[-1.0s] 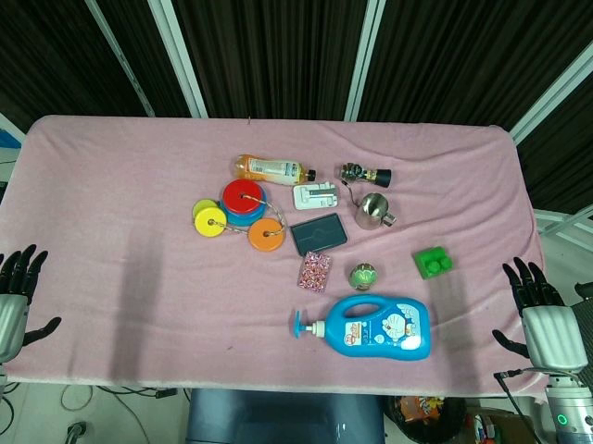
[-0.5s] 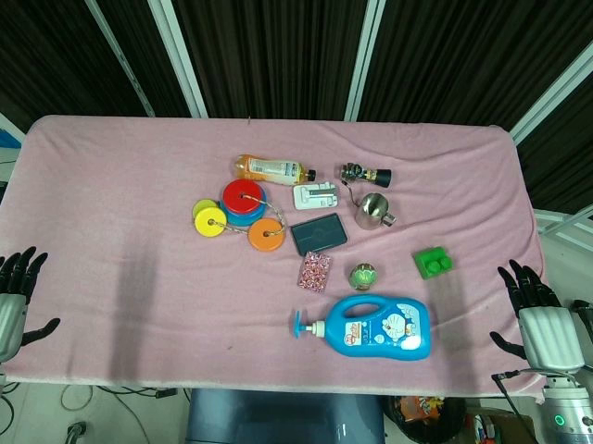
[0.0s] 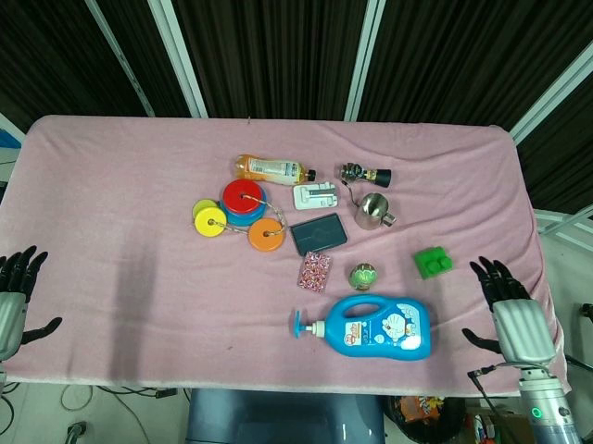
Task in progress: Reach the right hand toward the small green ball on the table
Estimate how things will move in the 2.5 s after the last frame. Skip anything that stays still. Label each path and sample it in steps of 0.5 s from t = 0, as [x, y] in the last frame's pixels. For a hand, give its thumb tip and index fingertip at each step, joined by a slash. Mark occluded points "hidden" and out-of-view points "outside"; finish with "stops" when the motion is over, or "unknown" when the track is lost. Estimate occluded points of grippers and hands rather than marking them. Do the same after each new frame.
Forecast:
right hand: [463, 330]/[471, 263] [380, 316]/[371, 265] [356, 309]/[347, 268] [349, 295]/[343, 256] [352, 290]/[347, 252] [357, 287]/[356, 259]

